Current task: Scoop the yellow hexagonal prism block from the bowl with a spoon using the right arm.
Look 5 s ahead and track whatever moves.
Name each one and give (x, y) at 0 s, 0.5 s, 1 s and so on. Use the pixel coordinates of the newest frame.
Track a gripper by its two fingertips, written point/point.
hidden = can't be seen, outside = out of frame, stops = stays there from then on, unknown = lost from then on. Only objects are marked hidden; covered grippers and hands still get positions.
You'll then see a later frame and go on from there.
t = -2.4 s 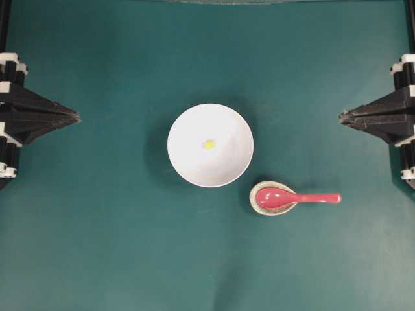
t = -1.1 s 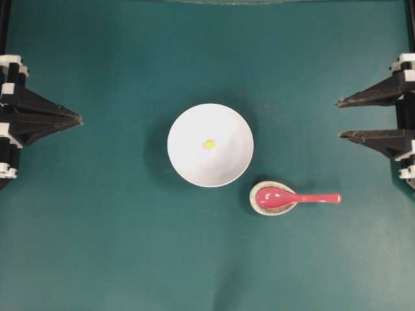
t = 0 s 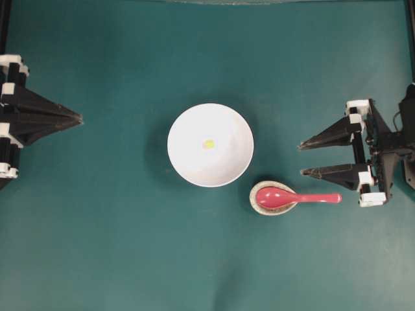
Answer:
robot's right gripper: (311, 181)/(306, 138) (307, 196)/(303, 157) (306, 210)/(304, 172) (310, 213)/(308, 175) (311, 212)/(310, 176) (312, 215)/(311, 179) (312, 216)/(310, 179) (311, 215)/(309, 179) (311, 213)/(309, 181) stops

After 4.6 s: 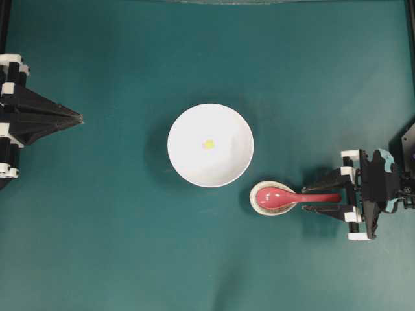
red spoon: (296, 198) (295, 199) (293, 191) (289, 177) (281, 160) (265, 148) (246, 143) (238, 143) (236, 143) (238, 146) (227, 143)
robot's right gripper: (311, 214)/(309, 181) (311, 209)/(309, 186) (309, 205)/(308, 182) (308, 192)/(308, 168) (300, 167)/(300, 143) (282, 154)/(283, 130) (262, 149)/(264, 127) (254, 153)/(255, 131) (255, 151)/(257, 131) (256, 155)/(258, 134) (245, 152)/(247, 132)

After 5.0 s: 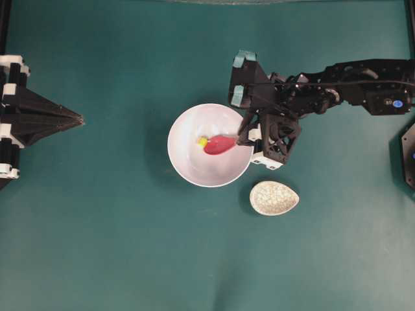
red spoon: (226, 143) (219, 137) (215, 134) (213, 132) (212, 130) (213, 131) (215, 133) (217, 140) (218, 143) (221, 136) (228, 133)
yellow hexagonal block: (202, 141) (194, 136) (190, 133) (191, 132) (192, 131) (193, 131) (195, 133) (197, 139) (197, 143) (198, 136) (207, 132)
robot's right gripper: (245, 152)/(247, 131) (233, 144)/(236, 123) (228, 137)/(231, 117) (227, 138)/(231, 118) (226, 137)/(230, 116) (226, 137)/(230, 116) (228, 142)/(232, 121) (233, 150)/(237, 128) (232, 155)/(236, 133) (240, 145)/(243, 122) (248, 143)/(251, 119)

